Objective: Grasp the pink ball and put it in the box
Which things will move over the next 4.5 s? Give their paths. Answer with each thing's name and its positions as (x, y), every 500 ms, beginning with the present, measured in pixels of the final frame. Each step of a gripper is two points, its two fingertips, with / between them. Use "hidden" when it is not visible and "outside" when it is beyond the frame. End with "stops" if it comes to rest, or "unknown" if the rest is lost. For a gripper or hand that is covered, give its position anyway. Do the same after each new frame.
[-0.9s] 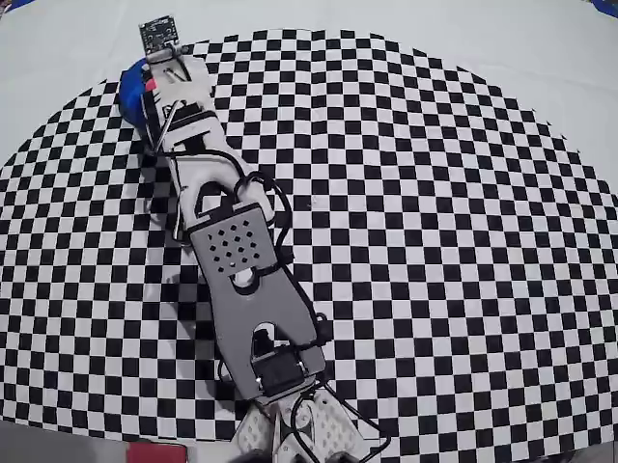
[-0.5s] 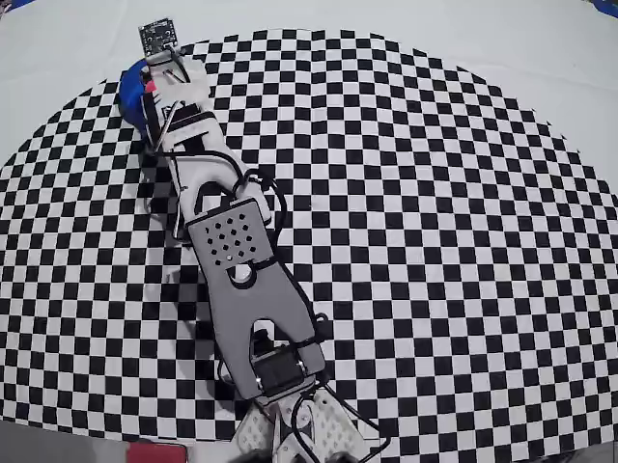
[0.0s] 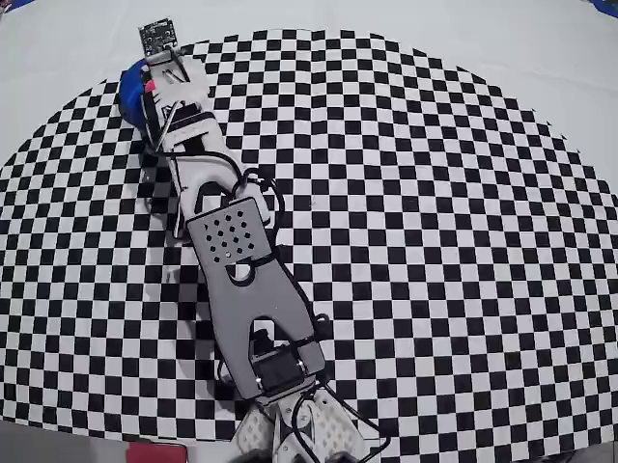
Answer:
gripper: (169, 33)/(154, 40) (170, 37)/(155, 44) (169, 33)/(154, 40) (169, 33)/(154, 40) (169, 34)/(154, 41) (168, 34)/(136, 49) (169, 33)/(139, 46) (164, 9)/(163, 9) (249, 35)/(249, 34) (285, 135)/(285, 135)

